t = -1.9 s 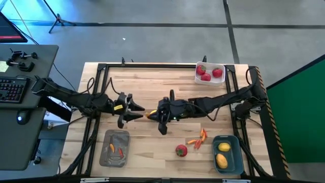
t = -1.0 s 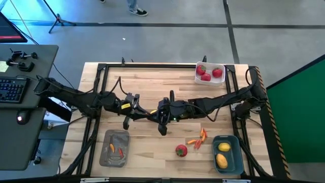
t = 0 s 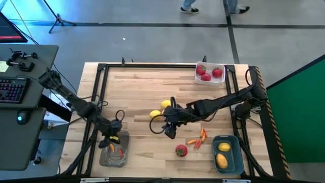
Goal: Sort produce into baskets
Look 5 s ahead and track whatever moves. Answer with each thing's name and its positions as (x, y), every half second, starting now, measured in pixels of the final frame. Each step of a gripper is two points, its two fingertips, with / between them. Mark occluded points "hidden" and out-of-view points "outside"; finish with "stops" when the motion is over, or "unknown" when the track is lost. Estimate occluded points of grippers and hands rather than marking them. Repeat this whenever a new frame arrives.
red chili pepper: (197, 144) (197, 144) hidden hidden hidden hidden hidden hidden hidden hidden (156, 108)
orange chili pepper: (192, 142) (192, 142) hidden hidden hidden hidden hidden hidden hidden hidden (184, 143)
red chili pepper: (199, 144) (199, 144) hidden hidden hidden hidden hidden hidden hidden hidden (210, 135)
robot's left gripper: (119, 143)/(119, 143) (118, 145)/(118, 146) (119, 143)/(117, 148) (120, 143)/(118, 148) (119, 143)/(117, 148) (119, 143)/(117, 148) (119, 144)/(117, 149) (119, 144)/(117, 149) (120, 141)/(117, 145) (134, 120)/(132, 125) (149, 110)/(147, 114)
robot's right gripper: (162, 127)/(165, 121) (186, 132)/(190, 127) (198, 151)/(196, 141) (194, 152)/(192, 146) (197, 149)/(195, 144) (192, 145)/(192, 145) (195, 144)/(196, 137) (196, 145)/(198, 140) (189, 138)/(190, 138) (161, 114)/(161, 114) (156, 105)/(156, 105)

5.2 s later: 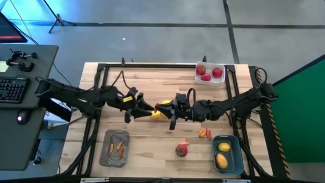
red chili pepper: (156, 108) (156, 109) (156, 107) (136, 119) (126, 138) (119, 152) hidden hidden (120, 148) stops
robot's left gripper: (154, 110)/(152, 114) (160, 113)/(159, 116) (158, 114)/(158, 114) (137, 124)/(137, 124) (116, 145)/(116, 145) (114, 157)/(114, 157) (114, 150)/(114, 152) (111, 149)/(109, 154) (116, 144)/(115, 146) (140, 130)/(139, 131) (147, 119)/(147, 119)
robot's right gripper: (156, 106)/(156, 106) (156, 106)/(156, 106) (156, 106)/(157, 103) (156, 113)/(158, 106) (174, 114)/(176, 107) (176, 113)/(176, 106) (174, 111)/(175, 103) (180, 118)/(184, 112) (198, 132)/(206, 130) (197, 130)/(204, 129) (198, 129)/(200, 128)

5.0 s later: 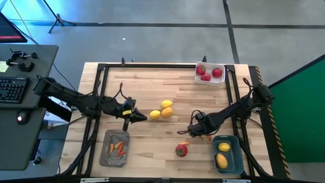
orange chili pepper: hidden hidden (152, 102) (146, 101) (143, 102) (141, 103) (133, 118) (124, 135) (120, 150) (121, 151) (118, 160)
robot's left gripper: (147, 119)/(147, 119) (149, 110)/(149, 111) (149, 105)/(149, 109) (150, 99)/(149, 103) (150, 106)/(148, 111) (150, 107)/(150, 107) (144, 116)/(144, 116) (125, 144)/(125, 144) (118, 154)/(118, 154) (120, 152)/(120, 152) (116, 153)/(115, 157)
robot's right gripper: (198, 129)/(200, 128) (169, 121)/(169, 121) (150, 95)/(150, 95) (145, 100)/(145, 100) (141, 100)/(141, 100) (142, 100)/(142, 99) (146, 99)/(147, 92) (156, 100)/(157, 96) (159, 100)/(160, 98) (165, 108)/(166, 106) (168, 121)/(167, 111)

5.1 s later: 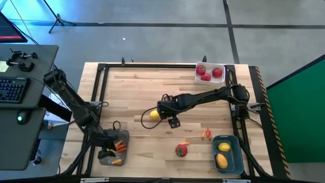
orange-yellow mango: hidden hidden hidden (197, 126) (204, 130) (216, 138) (223, 141) (221, 141) (219, 141) (216, 143) (216, 142)
robot's left gripper: (116, 152)/(115, 157) (117, 141)/(116, 145) (119, 118)/(119, 123) (118, 115)/(117, 120) (116, 116)/(115, 122) (116, 115)/(115, 120) (115, 115)/(115, 121) (116, 115)/(116, 120) (116, 114)/(117, 119) (122, 116)/(123, 121) (127, 111)/(130, 115)
robot's right gripper: (168, 119)/(166, 110) (169, 117)/(168, 109) (171, 127)/(173, 121) (189, 126)/(191, 120) (202, 133)/(204, 127) (214, 144)/(218, 138) (220, 142)/(225, 137) (216, 143)/(221, 140) (215, 144)/(223, 138) (217, 139)/(222, 132) (207, 129)/(211, 125)

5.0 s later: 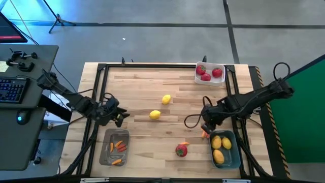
orange chili pepper: (204, 134) (204, 134) (204, 134) (204, 134) (204, 134) hidden hidden (123, 139) stops
robot's left gripper: (127, 111)/(130, 115) (128, 105)/(131, 108) (128, 104)/(131, 106) (128, 103)/(131, 106) (128, 103)/(131, 106) (128, 104)/(131, 106) (128, 106)/(131, 109) (128, 107)/(131, 111) (128, 108)/(129, 109) (129, 106)/(129, 106) (128, 103)/(128, 103)
robot's right gripper: (207, 129)/(211, 125) (199, 124)/(206, 122) (201, 128)/(206, 126) (201, 130)/(205, 127) (202, 131)/(204, 129) (193, 127)/(193, 127) (151, 124)/(151, 124) (123, 134)/(123, 134) (122, 135)/(122, 135) (121, 140)/(123, 136) (143, 118)/(148, 112)

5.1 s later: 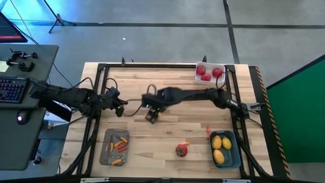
yellow lemon: hidden (166, 100) (166, 100) (166, 100) (166, 100) (173, 97) (175, 97) (175, 98) (178, 100) stops
robot's right gripper: (151, 114)/(156, 107) (168, 98)/(166, 91) (165, 101)/(162, 94) (166, 101)/(163, 94) (166, 101)/(163, 95) (172, 103)/(170, 97) (168, 99)/(170, 92) (170, 96)/(177, 91) (172, 102)/(177, 97) (169, 98)/(173, 93) (175, 102)/(183, 97)

